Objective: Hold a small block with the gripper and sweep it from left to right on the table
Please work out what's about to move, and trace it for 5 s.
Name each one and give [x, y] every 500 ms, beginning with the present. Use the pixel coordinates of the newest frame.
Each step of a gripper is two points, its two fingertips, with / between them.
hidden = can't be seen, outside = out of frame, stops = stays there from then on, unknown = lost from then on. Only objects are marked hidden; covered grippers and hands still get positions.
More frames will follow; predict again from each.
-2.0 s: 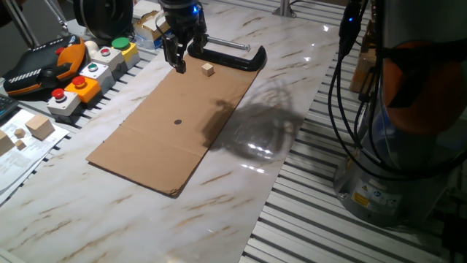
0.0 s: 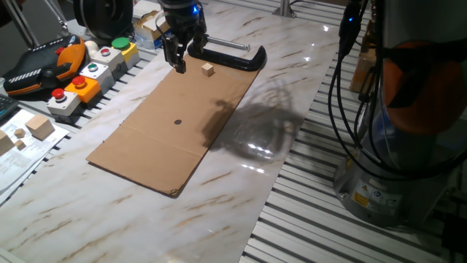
gripper: [181, 71]/[199, 52] [181, 71]/[199, 52] [181, 71]/[199, 52] [184, 71]/[197, 56] [190, 67]/[194, 62] [195, 60]/[195, 60] [196, 61]/[196, 61] [196, 61]/[196, 61] [199, 57]/[199, 57] [203, 53]/[203, 53] [211, 53]/[211, 53]

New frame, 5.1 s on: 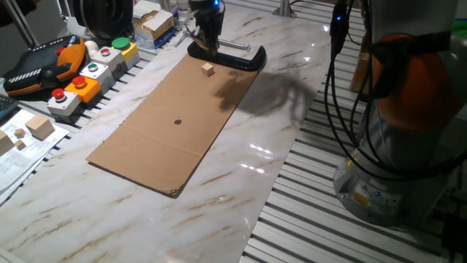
gripper: [211, 53]/[211, 53] [215, 57]/[215, 57] [212, 61]/[212, 61] [209, 63]/[209, 63] [211, 64]/[211, 64] [212, 64]/[212, 64] [212, 64]/[212, 64] [211, 63]/[211, 63] [209, 57]/[209, 57] [209, 60]/[209, 60] [207, 62]/[207, 62]

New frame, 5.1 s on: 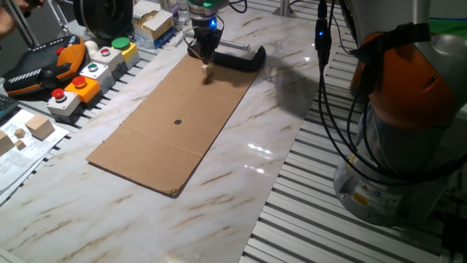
gripper: [207, 62]/[207, 62] [206, 64]/[206, 64] [205, 63]/[205, 63] [201, 66]/[209, 61] [198, 69]/[213, 60] [198, 70]/[212, 62] [199, 72]/[212, 64] [201, 73]/[213, 65] stops

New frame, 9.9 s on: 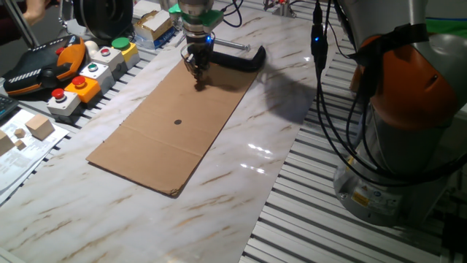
small wooden block: [201, 75] [198, 77] [197, 78] [195, 80] [194, 81] [193, 83] [191, 84] [190, 85] [189, 86] stops
gripper: [198, 78]/[203, 73] [196, 79]/[201, 74] [195, 80]/[200, 75] [194, 82]/[199, 77] [192, 83]/[197, 78] [190, 84]/[195, 79] [189, 84]/[195, 79] [188, 86]/[193, 81] [186, 87]/[192, 82] stops

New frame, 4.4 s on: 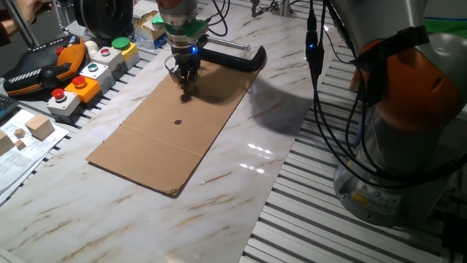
small wooden block: [188, 87] [186, 88] [185, 90] [183, 90] [182, 92] [180, 93] [179, 95] [177, 96] [176, 97] [174, 99] [173, 100]
gripper: [185, 88]/[191, 83] [184, 89]/[189, 84] [183, 90]/[188, 85] [182, 91]/[187, 86] [180, 92]/[186, 87] [179, 94]/[185, 89] [177, 95]/[183, 90] [176, 96]/[182, 91] [174, 98]/[180, 93] [173, 99]/[179, 94] [171, 101]/[177, 96]

